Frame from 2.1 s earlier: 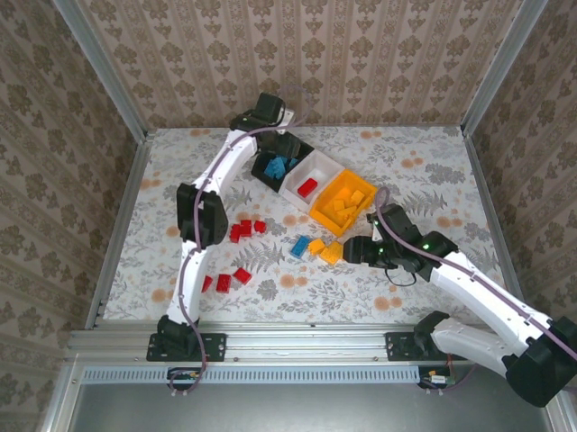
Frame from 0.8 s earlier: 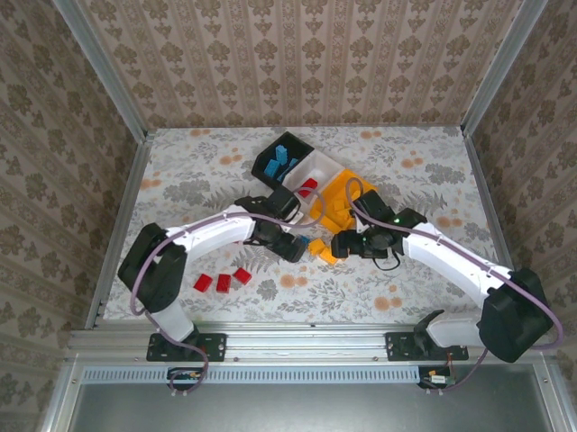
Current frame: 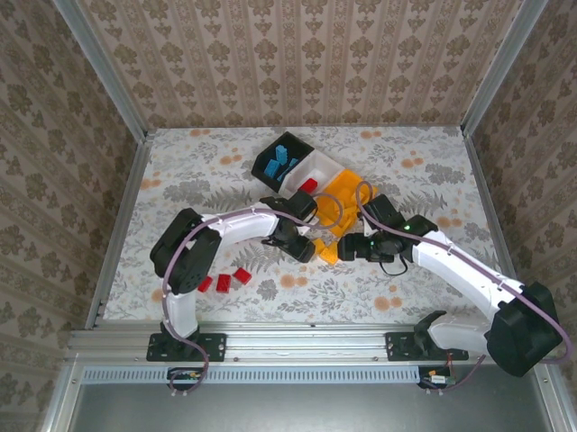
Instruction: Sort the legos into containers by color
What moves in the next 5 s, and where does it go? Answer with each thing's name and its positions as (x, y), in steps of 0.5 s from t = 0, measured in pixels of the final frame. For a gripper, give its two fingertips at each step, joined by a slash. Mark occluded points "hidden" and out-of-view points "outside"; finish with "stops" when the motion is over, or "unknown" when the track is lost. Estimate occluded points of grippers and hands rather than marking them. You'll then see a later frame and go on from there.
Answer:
blue lego brick: hidden hidden (294, 147) (283, 165) stops
yellow lego brick: (337, 250) (337, 250) (337, 250) (337, 250) (337, 250) (337, 250) hidden hidden hidden hidden (348, 201)
robot's left gripper: (290, 247)/(305, 256) (289, 245)/(296, 249) (285, 157)/(293, 159) (284, 155)/(295, 158) (272, 157)/(290, 162) (252, 210)/(271, 215) (246, 216)/(266, 220) (241, 219)/(262, 222) (238, 221)/(259, 224) (239, 221)/(260, 224) (237, 226)/(257, 229)
robot's right gripper: (343, 253)/(368, 253) (343, 253)/(368, 254) (345, 257)/(369, 259) (351, 259)/(375, 263) (347, 265)/(372, 268) (341, 248)/(360, 244) (341, 255)/(356, 248) (338, 258)/(352, 251) (341, 255)/(350, 251) (341, 246)/(350, 243) (332, 192)/(342, 193)

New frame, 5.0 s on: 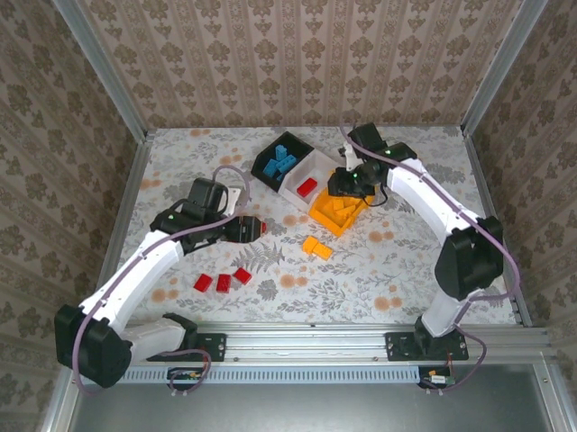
yellow lego brick: (322, 251) (322, 251) (322, 251) hidden hidden hidden hidden (334, 206) (330, 211) hidden hidden
robot's right gripper: (332, 192)/(342, 193) (335, 198)/(348, 201) (332, 199)/(353, 199) (313, 258)/(333, 245) (314, 260)/(331, 247) (317, 259)/(325, 253) (335, 219)/(345, 217) (343, 191)/(351, 194) (336, 183)/(355, 190) (302, 226)/(329, 219) (299, 251)/(320, 238)

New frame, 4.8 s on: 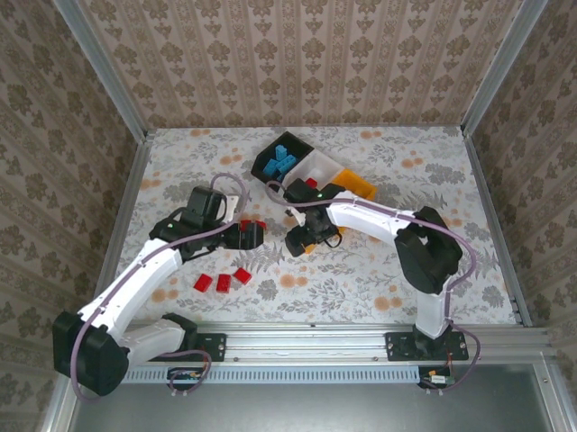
yellow lego brick: (308, 244) (308, 244) (309, 243) (309, 243) hidden (342, 195) (339, 199) (334, 203) stops
robot's left gripper: (236, 234)/(260, 235) (234, 236)/(259, 236) (231, 236)/(256, 235) (229, 234)/(254, 234) (228, 235)/(253, 234) (224, 237)/(250, 236) (224, 239)/(251, 238) (240, 225)/(268, 229) (253, 219)/(275, 224) (255, 222)/(272, 227) (257, 227)/(265, 229)
robot's right gripper: (298, 249)/(320, 236) (298, 248)/(316, 236) (303, 246)/(313, 239) (303, 228)/(314, 222) (343, 174)/(356, 176) (340, 186)/(352, 189) (336, 183)/(355, 187) (346, 184)/(367, 189) (355, 219)/(376, 223) (355, 223)/(375, 227) (353, 223)/(374, 227)

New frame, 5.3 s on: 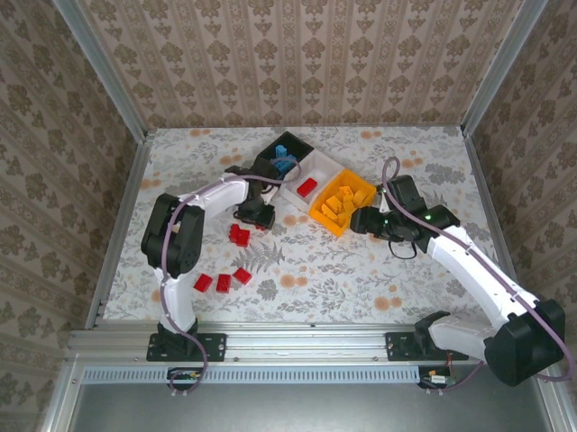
small red lego brick: (261, 224) hidden (309, 177) (311, 182) (312, 184) (312, 184) (312, 184) (312, 184) hidden (312, 184) (312, 184)
red lego brick: (242, 275) (242, 275) (242, 275) (242, 275) (242, 275) (242, 275) hidden hidden hidden hidden (316, 173)
robot's left gripper: (258, 224)/(266, 226) (305, 141)/(313, 142) (306, 164)/(318, 166) (296, 164)/(312, 166) (218, 208)/(238, 208) (185, 223)/(206, 220) (181, 226)/(201, 221) (179, 228)/(200, 223) (186, 228)/(206, 223) (194, 235)/(213, 230) (197, 239)/(217, 233)
robot's right gripper: (354, 223)/(375, 228) (364, 241)/(384, 246) (369, 246)/(392, 252) (363, 247)/(386, 253) (282, 250)/(303, 243) (234, 281)/(251, 269) (240, 281)/(255, 269) (246, 276)/(255, 268) (276, 229)/(286, 224) (308, 168)/(319, 168) (303, 171)/(317, 172)

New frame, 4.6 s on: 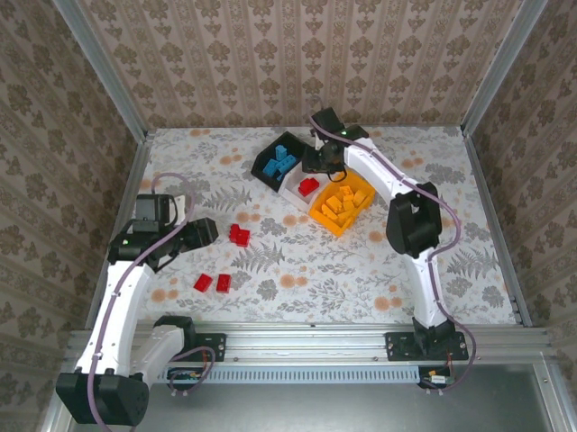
red lego brick: (243, 238) (243, 238) hidden hidden (243, 239) (248, 236) (290, 183) (308, 167) (312, 172) (316, 176) (319, 175)
red lego brick: (234, 233) (234, 233) hidden hidden hidden hidden (240, 220) stops
robot's left gripper: (194, 235)/(214, 230) (197, 239)/(217, 233) (214, 245)/(234, 242) (230, 246)/(248, 245) (240, 236)/(253, 236) (245, 236)/(253, 236) (285, 167)/(293, 166) (323, 165)/(330, 163) (322, 161)/(330, 160) (317, 164)/(329, 161) (278, 180)/(294, 182)
robot's right gripper: (307, 168)/(318, 169) (303, 172)/(318, 172) (310, 183)/(328, 183) (337, 224)/(356, 224) (341, 229)/(360, 230) (342, 228)/(361, 229) (359, 231)/(378, 232) (370, 243)/(389, 245) (372, 246)/(392, 248) (372, 247)/(393, 249) (360, 245)/(382, 248)

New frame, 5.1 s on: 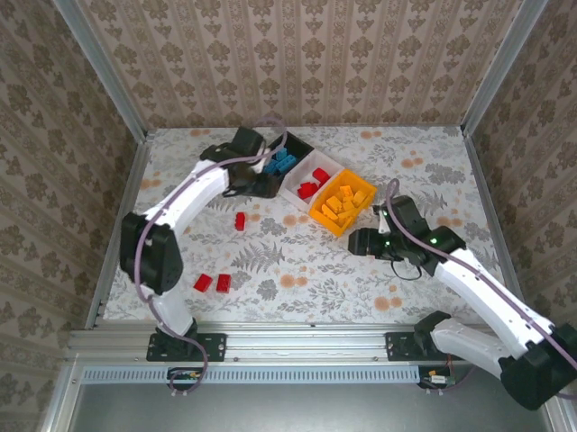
red lego brick: (240, 220) (241, 221) (241, 222) (257, 205) (307, 163) (309, 177) stops
robot's left gripper: (255, 190)/(272, 192) (231, 221)/(248, 222) (238, 221)/(247, 222) (254, 201)/(260, 202) (308, 160)/(314, 160) (305, 168)/(316, 169) (302, 167)/(315, 168) (256, 177)/(271, 177) (194, 215)/(211, 211) (179, 228)/(197, 223) (168, 233)/(188, 226)
robot's right gripper: (352, 243)/(373, 246) (332, 240)/(355, 243) (334, 236)/(356, 239) (337, 237)/(359, 240) (343, 238)/(366, 241) (344, 240)/(367, 243) (344, 241)/(367, 244) (327, 238)/(349, 242) (258, 263)/(280, 257) (223, 292)/(248, 278) (216, 287)/(240, 275)

